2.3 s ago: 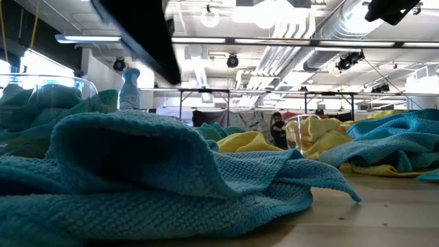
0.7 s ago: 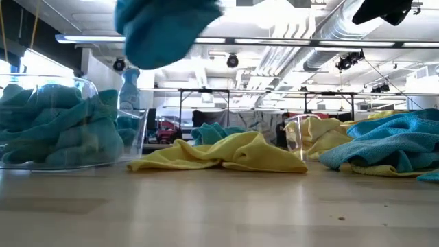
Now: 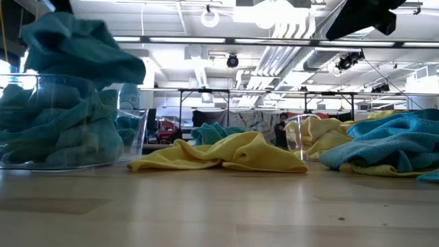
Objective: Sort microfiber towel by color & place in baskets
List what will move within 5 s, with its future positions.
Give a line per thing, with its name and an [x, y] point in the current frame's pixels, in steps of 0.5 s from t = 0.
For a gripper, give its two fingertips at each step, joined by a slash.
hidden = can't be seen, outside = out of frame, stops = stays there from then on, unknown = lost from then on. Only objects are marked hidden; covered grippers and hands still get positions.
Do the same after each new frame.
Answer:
blue microfiber towel: [81, 53] [71, 88] [65, 111] [65, 115] [65, 115] [63, 106] stops
robot's left gripper: [72, 17]/[72, 17] [79, 67]/[79, 67] [85, 109]/[85, 109] [93, 112]/[92, 112] [98, 104]/[95, 104] [120, 62]/[117, 60] [106, 52]/[104, 48] [91, 61]/[88, 57] [91, 63]/[88, 59] [93, 46]/[88, 40] [93, 27]/[88, 19]
robot's right gripper: [328, 40]/[328, 40] [309, 49]/[309, 49] [301, 43]/[301, 43] [300, 42]/[300, 42] [300, 41]/[300, 41] [300, 41]/[300, 41] [299, 41]/[299, 41] [250, 54]/[250, 54] [243, 102]/[248, 103] [245, 151]/[260, 150] [248, 147]/[249, 147]

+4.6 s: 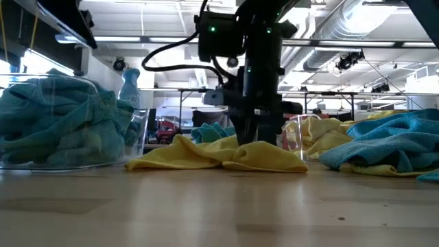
yellow microfiber towel: [221, 156] [223, 147] [235, 97] [272, 54] [326, 54] [349, 95] [337, 116] [335, 128] [334, 132] [334, 129] [335, 126]
robot's left gripper: [94, 38]/[90, 31] [93, 27]/[88, 19] [91, 25]/[86, 17] [105, 17]/[102, 8] [111, 25]/[112, 18] [114, 29]/[116, 22] [116, 37]/[119, 31] [117, 44]/[121, 38] stops
robot's right gripper: [246, 156]/[260, 155] [245, 138]/[248, 138] [247, 59]/[247, 59] [287, 24]/[287, 24] [337, 21]/[337, 21] [338, 76]/[338, 76] [338, 104]/[338, 104] [338, 141]/[338, 141] [333, 154]/[333, 154] [329, 136]/[335, 136] [332, 106]/[340, 107]

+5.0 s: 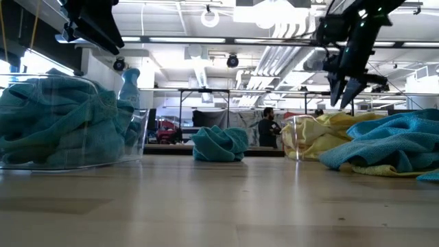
blue microfiber towel: hidden hidden hidden hidden hidden hidden hidden [61, 37] [106, 34] [107, 55] [112, 84]
robot's left gripper: [117, 45]/[121, 38] [112, 51]/[113, 44] [55, 3]/outside outside outside outside outside outside outside outside [111, 57]/[111, 57]
robot's right gripper: [332, 106]/[340, 107] [311, 68]/[312, 69] [300, 61]/[300, 61] [298, 66]/[298, 66] [304, 64]/[304, 64] [302, 64]/[302, 64] [302, 66]/[302, 66] [305, 72]/[305, 72] [289, 103]/[289, 103] [275, 108]/[275, 108] [275, 108]/[275, 109]

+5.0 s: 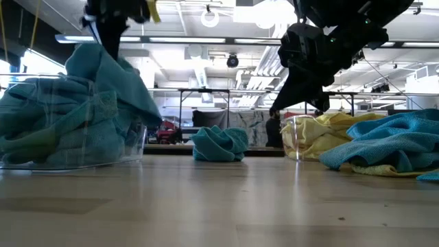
blue microfiber towel: [112, 84] [115, 103] [114, 110] [112, 114] [116, 105] [117, 99] stops
robot's left gripper: [111, 57]/[111, 57] [110, 113]/[110, 113] [112, 133]/[112, 133] [113, 133]/[114, 134] [114, 118]/[115, 118] [118, 90]/[119, 91] [126, 60]/[127, 59] [127, 33]/[125, 27] [116, 24]/[114, 18] [114, 17]/[111, 10] [115, 17]/[112, 11]
robot's right gripper: [275, 108]/[275, 109] [275, 109]/[275, 109] [275, 109]/[275, 109] [276, 109]/[276, 109] [276, 109]/[276, 109] [275, 109]/[275, 109] [274, 109]/[274, 109] [296, 94]/[296, 94] [384, 87]/[384, 87] [410, 119]/[421, 117] [404, 145]/[411, 144]

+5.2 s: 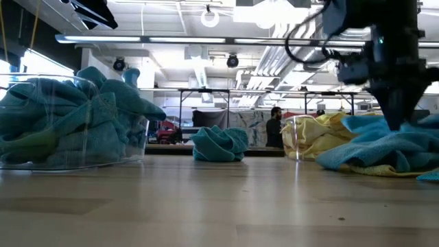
blue microfiber towel: [61, 108] [61, 108] [61, 108] [61, 108] [61, 108] [61, 108] [61, 108] [60, 116] [59, 123] [59, 123] [59, 119]
blue microfiber towel: [117, 98] [117, 98] [117, 98] [117, 98] [117, 98] [117, 99] [117, 100] [116, 108] [114, 114] [115, 114] [118, 111]
blue microfiber towel: [388, 144] [328, 98] [273, 66] [227, 56] [180, 48] [135, 45] [89, 43] [73, 82] [71, 105] [74, 102] [81, 87]
robot's left gripper: [115, 17]/[112, 11] [129, 3]/outside outside outside outside outside [96, 17]/[96, 17] [91, 82]/[91, 82] [81, 131]/[81, 131] [91, 128]/[88, 127] [98, 91]/[95, 87]
robot's right gripper: [396, 131]/[397, 131] [332, 36]/[332, 37] outside outside outside outside outside/[227, 9] [224, 8]/[231, 17] [231, 17]/[239, 25] [236, 22]/[244, 30] [255, 38]/[264, 43]

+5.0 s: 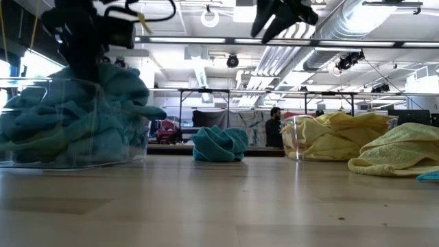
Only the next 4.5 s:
blue microfiber towel: [81, 87] [75, 77] [74, 77] [72, 77] [71, 77] [67, 86] [57, 104] [55, 107] [59, 101] [62, 95]
robot's left gripper: [98, 91]/[95, 87] [81, 68]/[79, 63] [66, 72]/[62, 64] [74, 77]/[67, 63] [87, 37]/[83, 19] [65, 72]/[62, 66] [55, 118]/[54, 117] [46, 110]/[45, 108] [73, 52]/[72, 49] [97, 77]/[95, 76]
robot's right gripper: [255, 38]/[264, 43] [274, 57]/[284, 61] [267, 69]/[278, 72] [268, 65]/[278, 69] [251, 55]/[261, 61] stops

